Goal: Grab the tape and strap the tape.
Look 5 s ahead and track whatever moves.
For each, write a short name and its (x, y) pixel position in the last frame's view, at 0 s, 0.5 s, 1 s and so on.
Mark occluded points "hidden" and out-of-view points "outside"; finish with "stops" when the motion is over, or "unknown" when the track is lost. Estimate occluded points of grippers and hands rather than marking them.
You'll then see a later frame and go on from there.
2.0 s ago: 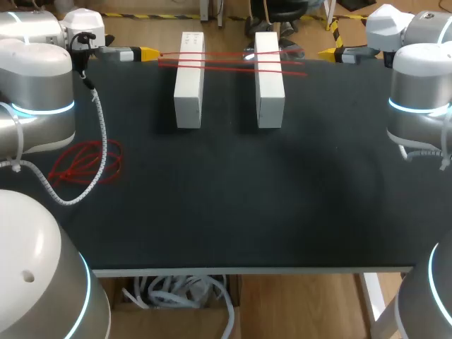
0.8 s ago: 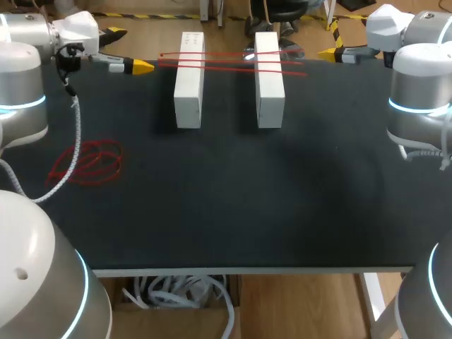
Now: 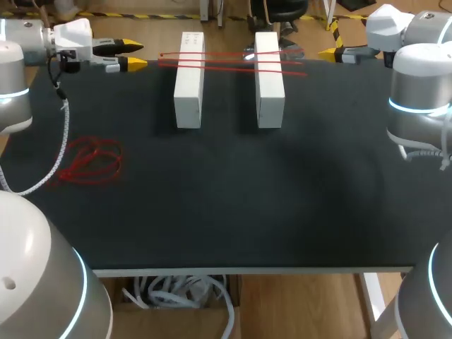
robot's left gripper: (139, 54) (145, 58) (147, 61) (149, 62) (152, 63) (153, 63) (154, 63) (155, 64) stops

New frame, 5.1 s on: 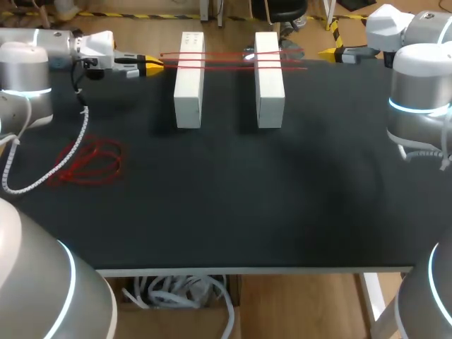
thin red strap: (233, 68) (233, 67) (233, 66) (233, 64) (232, 62) (232, 61) (235, 55) (243, 51) (248, 44) stops
robot's left gripper: (158, 65) (157, 61) (157, 49) (159, 42) (157, 40) (157, 40) (159, 38) stops

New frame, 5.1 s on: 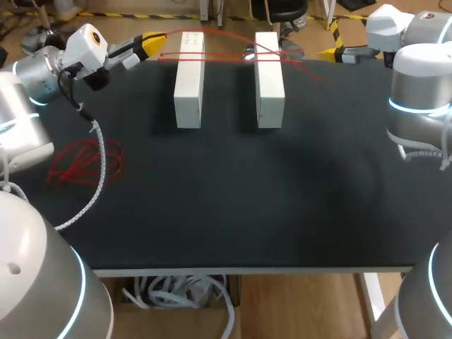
robot's right gripper: (342, 37) (344, 34) (357, 44) (351, 56) (335, 68) (319, 73) (312, 73) (310, 73) (310, 69) (310, 67) (314, 55)

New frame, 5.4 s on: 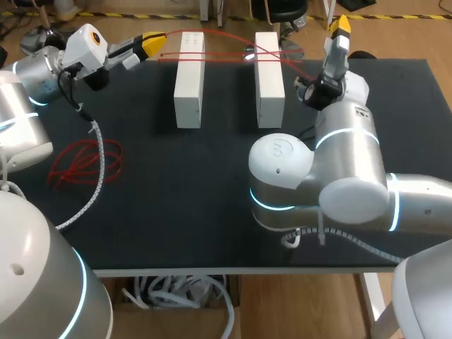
thin red strap: (249, 44) (249, 44) (250, 42) (252, 36) (253, 35) (253, 34) (254, 31) (254, 30) (254, 29) (255, 27) (257, 23)
robot's left gripper: (160, 38) (160, 38) (160, 38) (160, 38) (160, 38) (160, 38) (160, 38) (160, 38) (160, 38) (163, 41) (162, 27)

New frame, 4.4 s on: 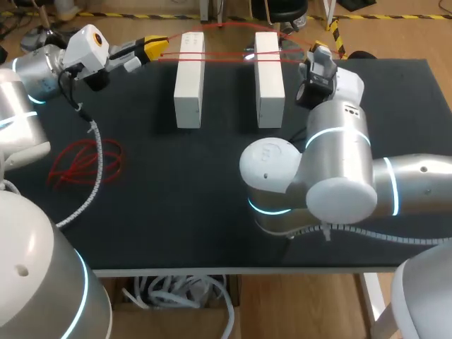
thin red strap: (254, 28) (257, 24) (256, 26) (251, 45) (249, 54) (250, 59) (251, 64) (251, 64) (252, 65) (255, 64) (256, 63)
robot's left gripper: (161, 41) (163, 29) (162, 20) (165, 20) (169, 17) (181, 16) (189, 16) stops
robot's right gripper: (316, 47) (316, 47) (316, 47) (316, 47) (316, 47) (316, 47) (316, 47) (316, 47) (314, 47) (311, 35) (303, 25)

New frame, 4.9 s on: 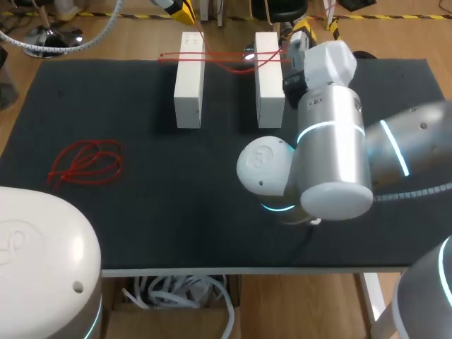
thin red strap: (256, 63) (253, 63) (253, 64) (254, 64) (252, 63) (251, 61) (247, 61) (246, 57) (247, 54) stops
robot's right gripper: (305, 26) (298, 17) (295, 16) (297, 16) (297, 15) (295, 9) (283, 8) (274, 0) outside outside outside

